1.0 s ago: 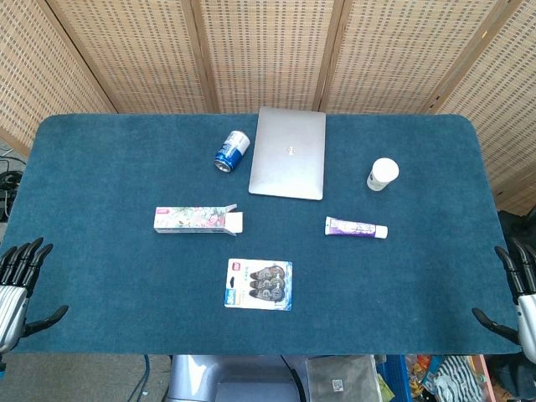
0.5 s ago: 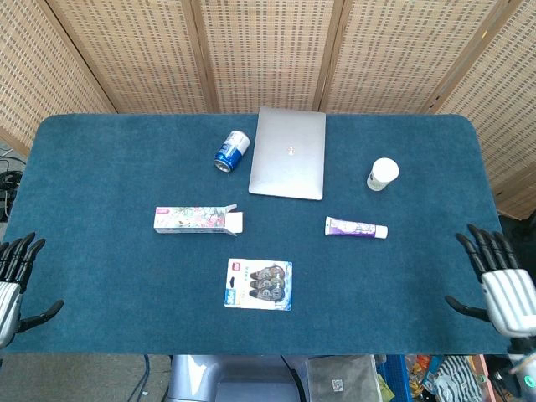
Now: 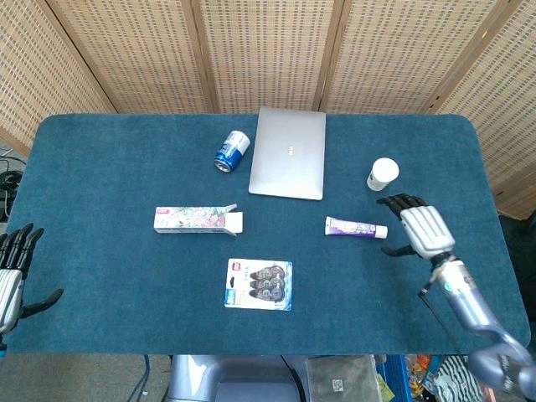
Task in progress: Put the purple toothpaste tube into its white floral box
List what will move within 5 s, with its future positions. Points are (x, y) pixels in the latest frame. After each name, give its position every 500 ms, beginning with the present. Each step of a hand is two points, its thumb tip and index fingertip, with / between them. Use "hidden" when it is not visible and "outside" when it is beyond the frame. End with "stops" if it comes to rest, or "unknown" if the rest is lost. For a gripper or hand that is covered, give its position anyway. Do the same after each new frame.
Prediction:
purple toothpaste tube: (356, 228) (356, 228) (356, 228) (355, 226) (357, 227) (368, 233) (374, 233) (378, 224) (368, 203) (363, 189) (357, 197)
white floral box: (198, 219) (198, 219) (198, 219) (198, 219) (198, 219) (198, 219) (205, 215) (222, 204) (271, 204) (300, 209) (294, 203)
left robot hand: (62, 291)/(43, 229) (64, 287)/(46, 227) (64, 286)/(46, 225) (67, 286)/(49, 224) (93, 267)/(89, 208) (147, 246)/(160, 192) (183, 236)/(197, 190) (206, 223)/(213, 188) (254, 224)/(259, 190) (283, 228)/(291, 194) (281, 221)/(287, 188)
right robot hand: (382, 249)/(378, 201) (367, 244)/(363, 211) (365, 242)/(361, 213) (364, 240)/(363, 214) (368, 240)/(368, 217) (379, 243)/(379, 222) (386, 241)/(385, 221) (391, 233)/(390, 212) (384, 214)/(379, 189) (376, 199)/(369, 174) (377, 204)/(370, 180)

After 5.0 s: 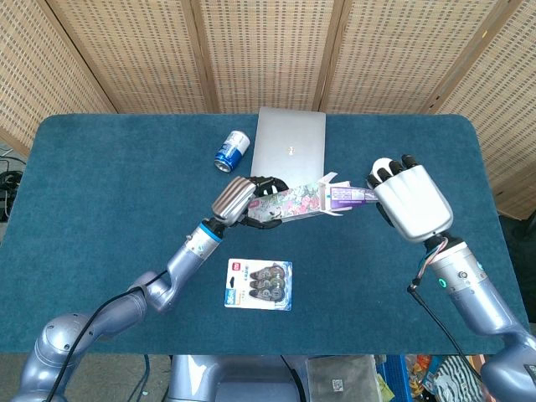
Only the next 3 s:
purple toothpaste tube: (357, 197) (338, 204) (323, 209) hidden hidden hidden hidden
white floral box: (294, 203) (302, 208) (307, 209) (316, 203) (289, 208) (245, 219) (231, 226)
left robot hand: (281, 221)/(287, 188) (288, 226)/(296, 193) (294, 229)/(301, 195) (297, 227)/(301, 191) (270, 225)/(279, 193) (223, 235)/(237, 204) (201, 241)/(212, 191)
right robot hand: (377, 204)/(370, 180) (364, 212)/(356, 190) (362, 214)/(349, 184) (407, 197)/(381, 134) (445, 207)/(433, 138) (450, 231)/(444, 166) (449, 249)/(450, 187)

